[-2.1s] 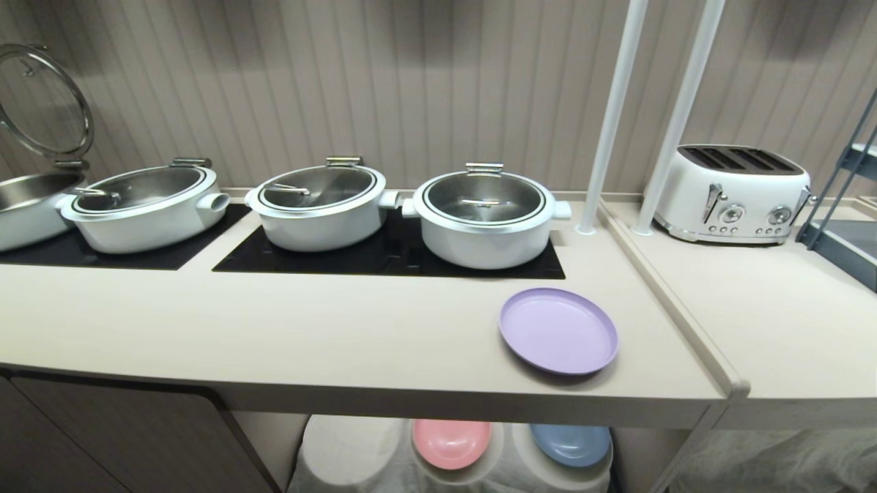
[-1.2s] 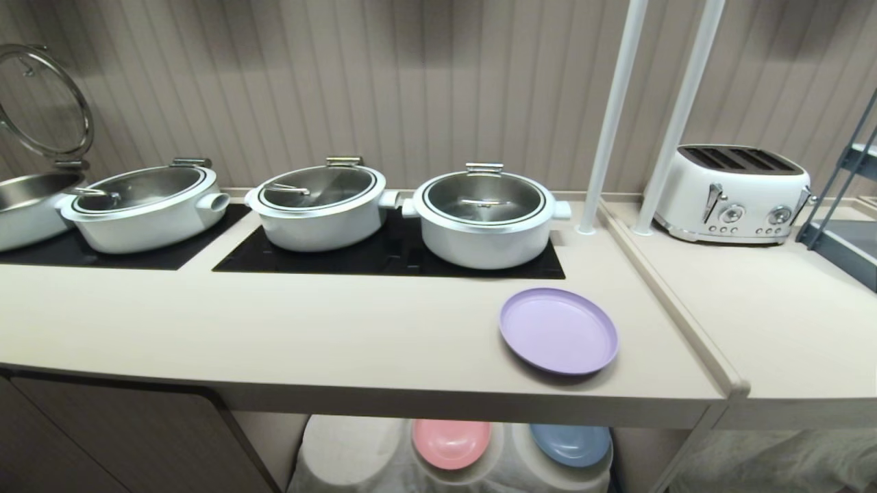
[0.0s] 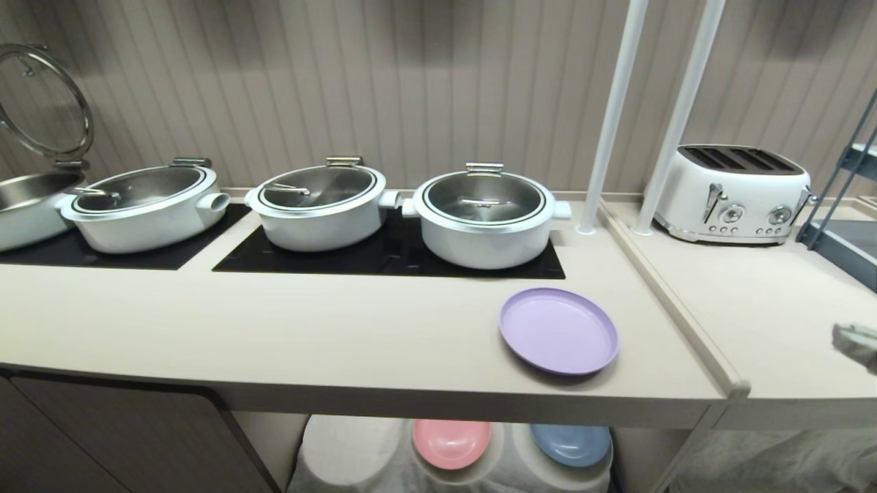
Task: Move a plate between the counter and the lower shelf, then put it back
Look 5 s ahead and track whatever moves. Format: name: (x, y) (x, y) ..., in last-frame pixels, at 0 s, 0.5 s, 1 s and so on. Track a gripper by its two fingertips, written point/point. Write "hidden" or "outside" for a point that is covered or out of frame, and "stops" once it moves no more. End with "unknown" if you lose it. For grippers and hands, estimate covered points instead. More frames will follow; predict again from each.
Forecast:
robot's right gripper: (827, 341)/(828, 339) (716, 244)/(718, 244) (654, 286)/(656, 287) (628, 293)/(629, 293) (620, 310)/(622, 310) (613, 310)/(615, 310) (621, 304)/(623, 303) (620, 312)/(629, 310) (604, 315)/(635, 309) (592, 318)/(628, 308) (594, 327)/(632, 312)

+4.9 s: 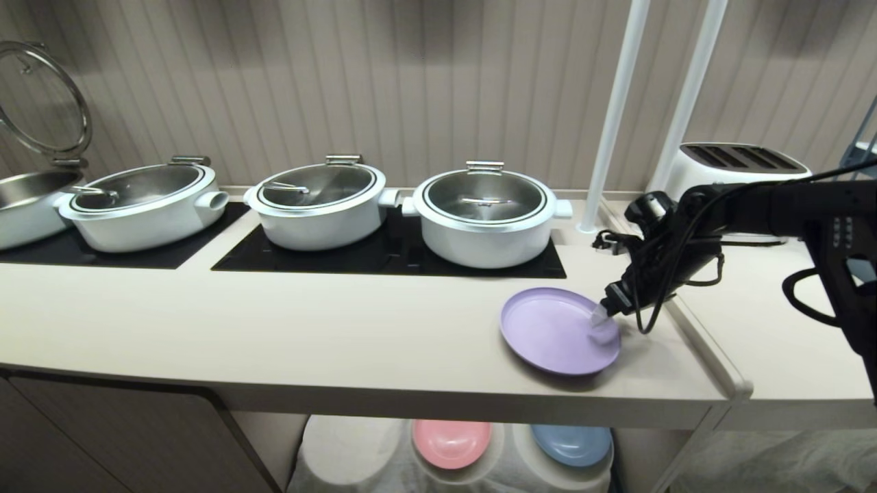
purple plate: (559, 330) (559, 330) (559, 330) (559, 330) (559, 330) (561, 332) (564, 333) (566, 332) (569, 329) (582, 333) (604, 348)
robot's right gripper: (594, 327)/(632, 312) (588, 328)/(626, 312) (584, 331)/(622, 315) (582, 332)/(620, 315) (583, 331)/(617, 316) (594, 321)/(602, 318) (599, 318)/(603, 316) (605, 311)/(608, 310) (616, 307)/(618, 307) (634, 314)/(637, 314) (665, 337)/(668, 337)

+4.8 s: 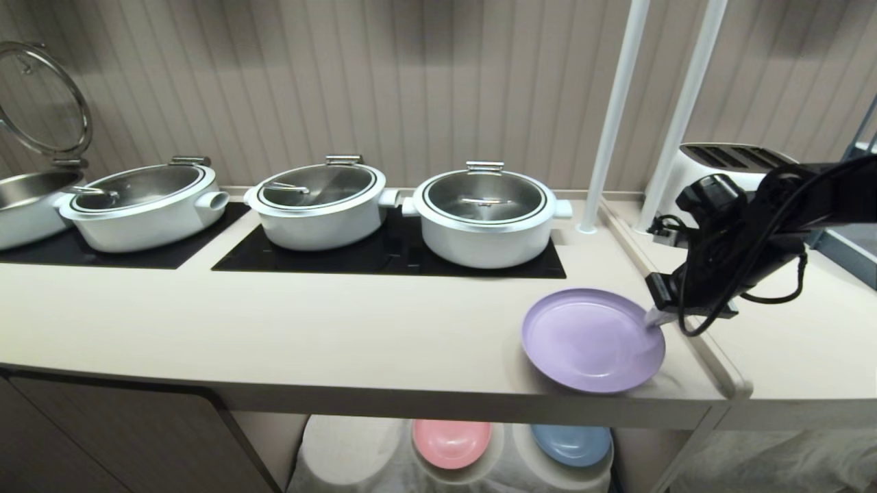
purple plate: (593, 340) (621, 364) (649, 403) (676, 440) (689, 465) (696, 490) stops
robot's right gripper: (652, 325)/(655, 325) (686, 345)/(690, 346) (722, 387)/(726, 388) (761, 432)/(766, 433) (780, 465)/(784, 465) (789, 490)/(794, 491) outside outside outside outside outside

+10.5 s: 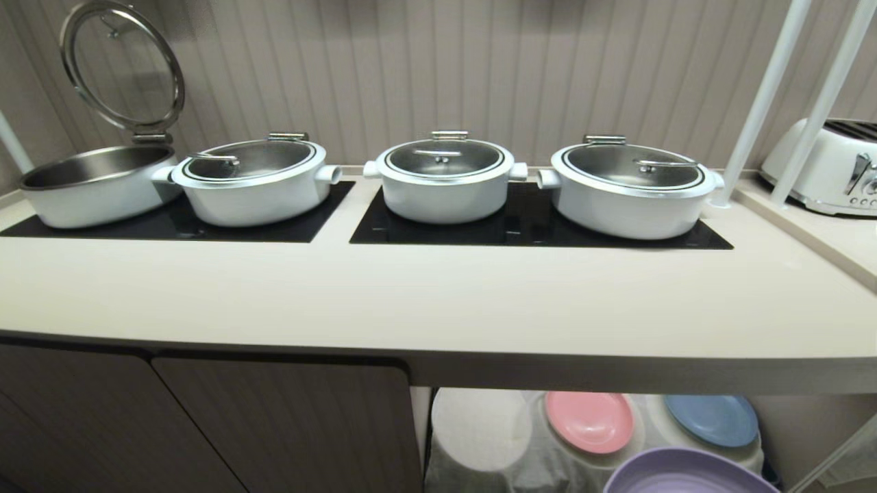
purple plate: (706, 492) (707, 492) (707, 492) (706, 492) (706, 492) (706, 492) (706, 492) (707, 492) (704, 492) (694, 488) (671, 470)
robot's right gripper: outside outside outside outside outside outside outside outside outside outside (771, 489)/(775, 490)

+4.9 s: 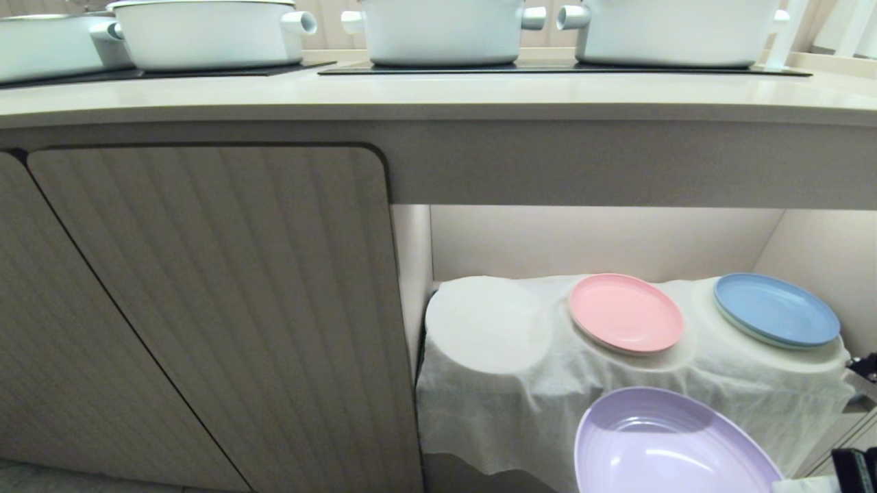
purple plate: (682, 478) (641, 447) (600, 415) (564, 387) (544, 371) (525, 355) (510, 338) (502, 324) (499, 317) stops
robot's right gripper: outside (728, 454)/(731, 455) (666, 417)/(669, 417) (625, 381)/(628, 382) (602, 377)/(606, 378) (579, 370)/(582, 372) (565, 347)/(568, 349) (556, 335)/(559, 337) (546, 330)/(549, 332) stops

